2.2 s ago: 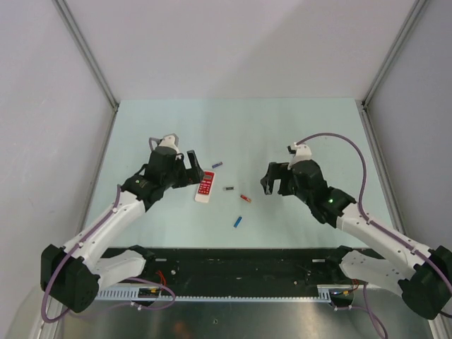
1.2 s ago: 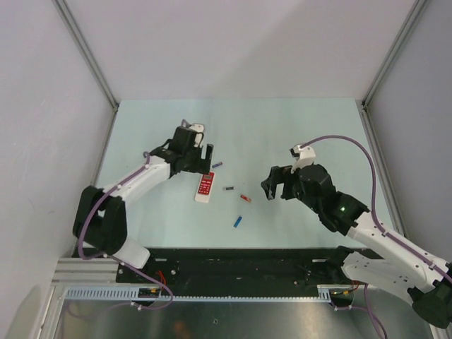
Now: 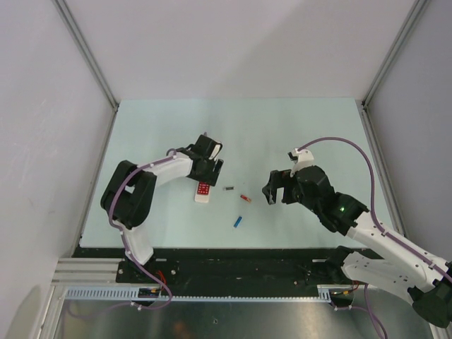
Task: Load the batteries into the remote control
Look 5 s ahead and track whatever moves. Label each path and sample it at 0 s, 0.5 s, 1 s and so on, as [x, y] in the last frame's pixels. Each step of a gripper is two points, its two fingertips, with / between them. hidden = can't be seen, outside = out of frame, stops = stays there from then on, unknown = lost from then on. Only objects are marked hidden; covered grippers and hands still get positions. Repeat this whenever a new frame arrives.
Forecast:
white remote control with red keypad: [205, 186] [205, 186] [205, 186] [222, 158] [244, 163] [249, 166] [250, 166] [248, 169] [247, 176] [246, 181] [246, 180]
robot's left gripper: [196, 178]/[212, 184] [198, 180]/[214, 184] [201, 181]/[213, 183] [219, 150]/[230, 152] [246, 152]/[250, 156] [253, 155]/[252, 160] [252, 155]/[252, 160] [251, 154]/[250, 160] [236, 156]/[241, 162] [240, 169]/[254, 172] [245, 172]/[253, 174]
robot's right gripper: [263, 189]/[286, 184] [264, 190]/[287, 185] [265, 191]/[288, 186] [259, 191]/[280, 186] [254, 184]/[266, 174] [250, 183]/[257, 172] [245, 183]/[250, 174] [243, 185]/[247, 179] [245, 189]/[256, 182] [245, 197]/[258, 190] [243, 196]/[257, 189]

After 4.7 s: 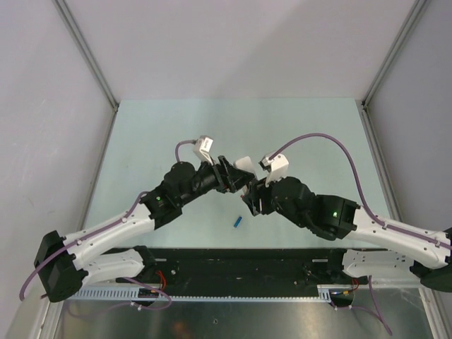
white remote control with red keypad: [246, 180] [245, 179] [242, 179] [240, 179] [237, 179] [237, 178] [237, 177] [236, 176] [234, 176] [232, 175] [230, 164]
white battery cover: hidden hidden hidden hidden [242, 196] [242, 195] [242, 194] [240, 193] [238, 193] [236, 192] [236, 180]
robot's left gripper: [241, 173]/[253, 174] [248, 173]/[253, 173] [244, 167]/[247, 167] [236, 167]/[237, 167] [242, 172]/[242, 172] [242, 170]/[242, 170] [241, 169]/[242, 169] [239, 167]/[240, 167] [238, 167]/[239, 167] [238, 167]/[238, 166] [231, 149]/[231, 148]
robot's right gripper: [244, 197]/[258, 189] [242, 196]/[257, 189] [243, 196]/[266, 186] [259, 176]/[276, 178] [243, 184]/[251, 185] [238, 190]/[242, 191] [238, 191]/[241, 192] [237, 191]/[240, 191] [235, 192]/[237, 192] [234, 195]/[237, 195] [234, 208]/[241, 208]

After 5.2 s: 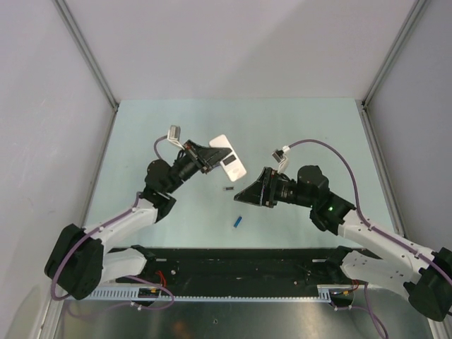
white remote control with red keypad: [228, 157] [225, 160] [224, 161] [223, 162] [222, 161] [223, 163] [224, 164] [227, 166] [230, 171] [234, 175] [234, 175]
robot's left gripper: [230, 150]/[230, 149] [226, 152]/[226, 151] [224, 152]/[225, 152] [225, 154]/[225, 153] [222, 152]/[223, 151] [224, 154]/[224, 153] [225, 154]/[225, 154] [229, 161]/[230, 160] [237, 165]/[238, 164] stops
robot's right gripper: [234, 197]/[242, 198] [234, 179]/[241, 183] [234, 176]/[239, 179] [235, 174]/[237, 175] [235, 173]/[236, 174] [234, 174]/[237, 177] [234, 174]/[242, 180] [238, 180]/[256, 176] [238, 198]/[260, 188] [238, 197]/[256, 189] [237, 197]/[251, 190]

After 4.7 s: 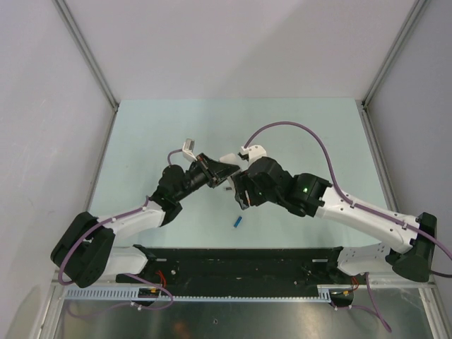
white remote control with red keypad: [234, 175] [234, 176] [234, 176] [233, 176] [231, 175] [223, 171] [214, 182] [206, 192] stops
white battery cover: hidden hidden hidden hidden [253, 219] [251, 214] [251, 214] [254, 212] [269, 201] [280, 187] hidden
robot's left gripper: [237, 168]/[238, 166] [237, 168]/[238, 167] [237, 168]/[238, 167] [236, 168]/[237, 167] [235, 170]/[237, 168] [221, 161]/[222, 160] [208, 180]/[209, 178] [206, 185]/[207, 184] [206, 186]/[207, 184] stops
robot's right gripper: [236, 197]/[253, 189] [238, 197]/[251, 190] [238, 198]/[251, 191] [239, 198]/[251, 192] [241, 198]/[251, 192] [251, 194]/[265, 189] [247, 212]/[263, 206] [245, 214]/[259, 209] [258, 204]/[268, 202] [284, 174]/[291, 179] [282, 175]/[298, 182]

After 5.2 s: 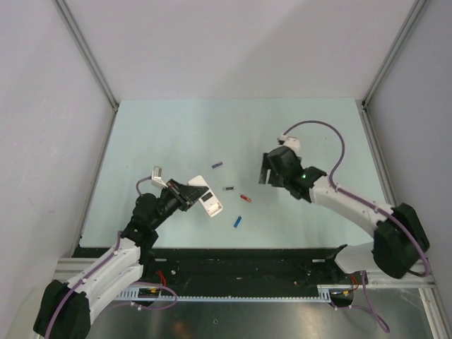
robot's left gripper: [206, 188]/[207, 187] [211, 188]/[211, 187] [208, 190]/[208, 191] [205, 189]/[206, 190] [205, 191]/[205, 192] [207, 188]/[208, 188] [203, 183]/[204, 183] stops
robot's right gripper: [263, 175]/[283, 177] [248, 180]/[269, 178] [249, 197]/[265, 193] [239, 206]/[254, 203] [248, 196]/[257, 197] [246, 212]/[252, 212] [237, 213]/[246, 216] [240, 217]/[246, 219] [238, 216]/[244, 218] [240, 218]/[242, 218] [243, 212]/[244, 212]

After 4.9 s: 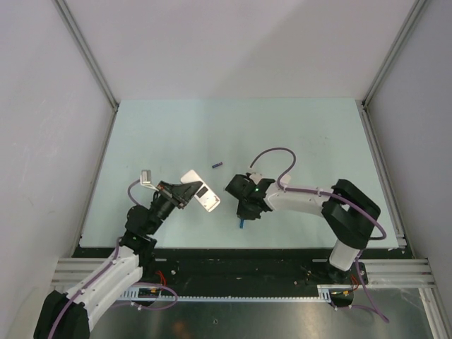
white remote control with red keypad: [201, 191] [210, 182] [222, 173] [228, 181] [233, 190] [235, 197] stops
blue battery: [242, 222] [249, 199] [249, 191] [247, 197] [245, 201] hidden hidden hidden hidden hidden hidden
robot's left gripper: [201, 182]/[201, 182] [208, 175]/[210, 175] [223, 162]/[224, 163] [228, 158]/[229, 159] [240, 187]/[240, 186] [242, 195]/[243, 194] [243, 200]/[244, 199] [243, 199]/[244, 198] stops
robot's right gripper: [243, 216]/[244, 217] [251, 188]/[252, 188] [252, 178]/[253, 178] [250, 180]/[251, 180] [236, 205]/[237, 204] [227, 214]/[227, 213] [218, 218]/[218, 217] stops

